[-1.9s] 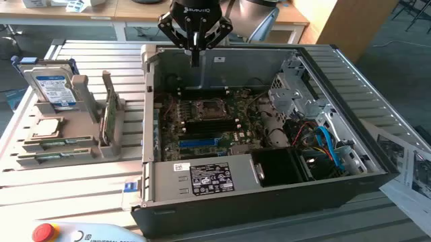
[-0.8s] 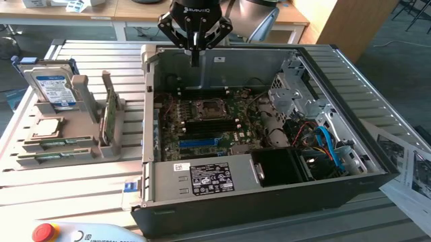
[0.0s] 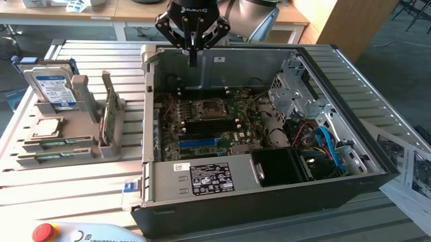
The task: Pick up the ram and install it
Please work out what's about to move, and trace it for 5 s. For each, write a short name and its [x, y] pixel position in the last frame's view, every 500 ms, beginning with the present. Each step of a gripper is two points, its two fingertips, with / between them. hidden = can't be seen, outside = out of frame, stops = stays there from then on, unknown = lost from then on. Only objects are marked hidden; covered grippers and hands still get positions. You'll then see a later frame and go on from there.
gripper: [191, 63]/[191, 63] [190, 63]/[189, 63] [187, 63]/[187, 63] [184, 63]/[183, 63] [180, 63]/[180, 63] [176, 63]/[175, 63] [171, 62]/[171, 62] [167, 62]/[166, 62] [162, 62]/[162, 62] [160, 62]/[159, 62] [156, 62]/[156, 62]

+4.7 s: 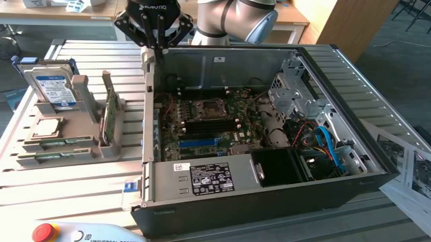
gripper: [158, 62]/[158, 62] [155, 62]/[155, 62] [151, 62]/[151, 62] [146, 62]/[146, 62] [141, 62]/[141, 62] [136, 62]/[135, 62] [130, 62]/[129, 62] [124, 62]/[123, 62] [117, 62]/[117, 62] [111, 62]/[111, 62] [104, 62]/[104, 62]

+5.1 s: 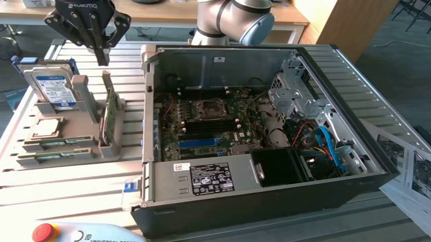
gripper: [103, 62]/[102, 62] [96, 62]/[95, 62] [89, 62]/[88, 62] [81, 63]/[81, 63] [73, 63]/[73, 63] [65, 63]/[65, 63] [57, 63]/[57, 63] [49, 63]/[49, 63] [47, 63]/[47, 63] stops

